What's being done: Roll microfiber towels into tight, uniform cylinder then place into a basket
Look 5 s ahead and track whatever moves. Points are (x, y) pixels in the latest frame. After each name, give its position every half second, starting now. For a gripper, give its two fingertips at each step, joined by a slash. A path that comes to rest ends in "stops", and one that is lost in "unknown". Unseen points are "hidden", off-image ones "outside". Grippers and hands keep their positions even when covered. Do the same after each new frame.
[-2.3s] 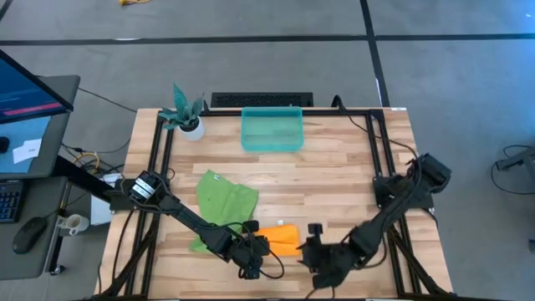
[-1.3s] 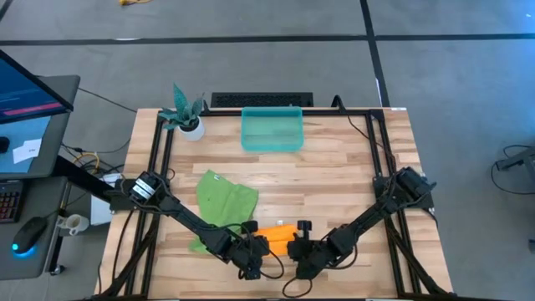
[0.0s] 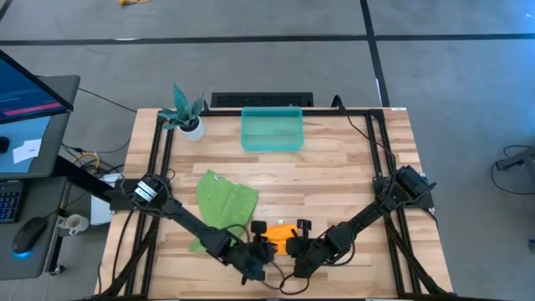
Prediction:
robot's left gripper: (277, 245)/(277, 249) (270, 243)/(271, 247) (268, 242)/(268, 246) (268, 240)/(269, 244) (268, 240)/(269, 243) (267, 239)/(268, 243) (267, 239)/(267, 243) (267, 239)/(267, 243) (267, 239)/(267, 243) (264, 237)/(264, 241) (263, 240)/(263, 243)
robot's right gripper: (289, 246)/(289, 245) (289, 246)/(289, 245) (288, 249)/(289, 245) (289, 250)/(289, 243) (309, 237)/(309, 230) (307, 245)/(307, 238) (293, 253)/(291, 242) (290, 251)/(288, 239) (289, 246)/(288, 236) stops

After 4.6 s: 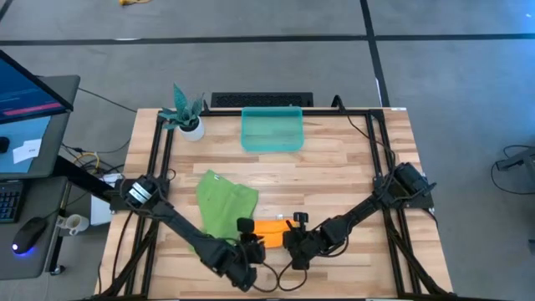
orange microfiber towel: (274, 233) (274, 233) (274, 233) (275, 238) (276, 243) (277, 248) (278, 255) stops
robot's left gripper: (264, 236)/(264, 240) (263, 238)/(263, 242) (265, 235)/(265, 243) (264, 237)/(264, 248) (261, 233)/(262, 243) (264, 256)/(264, 259) (262, 267)/(262, 268) (264, 269)/(265, 270) (263, 268)/(264, 272) (262, 266)/(263, 272) (257, 264)/(257, 271)
robot's right gripper: (289, 242)/(289, 238) (289, 242)/(289, 238) (289, 242)/(289, 238) (289, 242)/(289, 238) (290, 243)/(290, 239) (299, 264)/(299, 262) (299, 268)/(299, 267) (298, 264)/(299, 263) (297, 262)/(297, 261) (295, 259)/(296, 258) (296, 258)/(296, 257)

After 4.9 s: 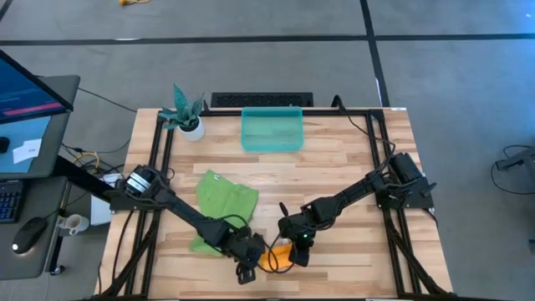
robot's left gripper: (255, 260)/(256, 266) (270, 271)/(269, 279) (270, 260)/(269, 267) (265, 253)/(265, 260) (274, 257)/(273, 265) (272, 256)/(272, 260) (268, 254)/(268, 256) stops
robot's right gripper: (296, 258)/(296, 257) (296, 258)/(296, 257) (296, 257)/(296, 257) (296, 257)/(296, 256) (295, 255)/(296, 254) (295, 255)/(296, 254) (295, 256)/(296, 252) (294, 256)/(297, 248) (300, 244)/(301, 235) (291, 265)/(289, 254) (288, 259)/(288, 258)

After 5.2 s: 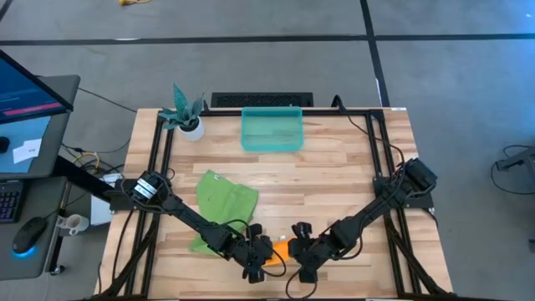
robot's left gripper: (267, 255)/(267, 257) (267, 255)/(267, 257) (268, 253)/(268, 257) (269, 249)/(269, 258) (269, 243)/(269, 252) (260, 233)/(261, 242) (265, 239)/(265, 248) (265, 238)/(265, 247) (266, 236)/(266, 247) (270, 245)/(271, 257) (271, 245)/(273, 258)

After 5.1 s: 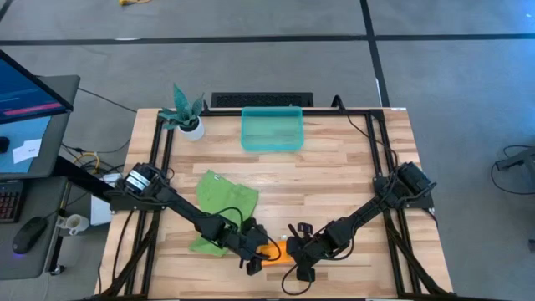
robot's left gripper: (268, 244)/(270, 256) (264, 243)/(266, 255) (264, 246)/(267, 257) (266, 251)/(267, 256) stops
robot's right gripper: (294, 256)/(294, 255) (293, 256)/(293, 256) (292, 255)/(292, 255) (291, 256)/(291, 255) (289, 255)/(289, 251) (292, 258)/(291, 250) (305, 236)/(305, 228) (314, 229)/(315, 222) (299, 234)/(300, 225) (286, 251)/(285, 238) (285, 250)/(285, 237)

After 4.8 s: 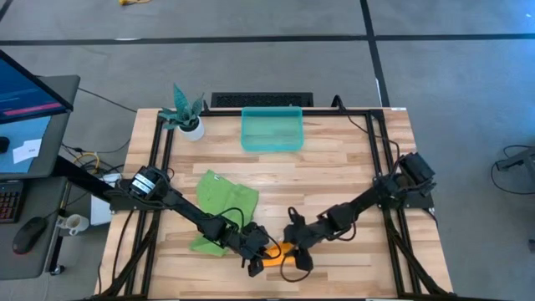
orange microfiber towel: (282, 253) (282, 253) (282, 253) (282, 254) (281, 255) (280, 251) (276, 228) (274, 188) (275, 155) (273, 137) (269, 134)
robot's left gripper: (266, 255)/(266, 257) (266, 255)/(266, 257) (266, 255)/(266, 257) (266, 255)/(266, 257) (267, 254)/(267, 256) (268, 254)/(268, 256) (268, 226)/(268, 228) (267, 183)/(267, 185) (265, 148)/(265, 150) (261, 132)/(262, 133) (258, 130)/(258, 132)
robot's right gripper: (284, 255)/(283, 243) (291, 250)/(289, 236) (290, 256)/(288, 243) (293, 258)/(292, 246) (293, 254)/(292, 252) (291, 254)/(291, 253) (289, 232)/(289, 230) (285, 189)/(285, 187) (287, 154)/(287, 152) (284, 135)/(285, 134) (281, 134)/(281, 133)

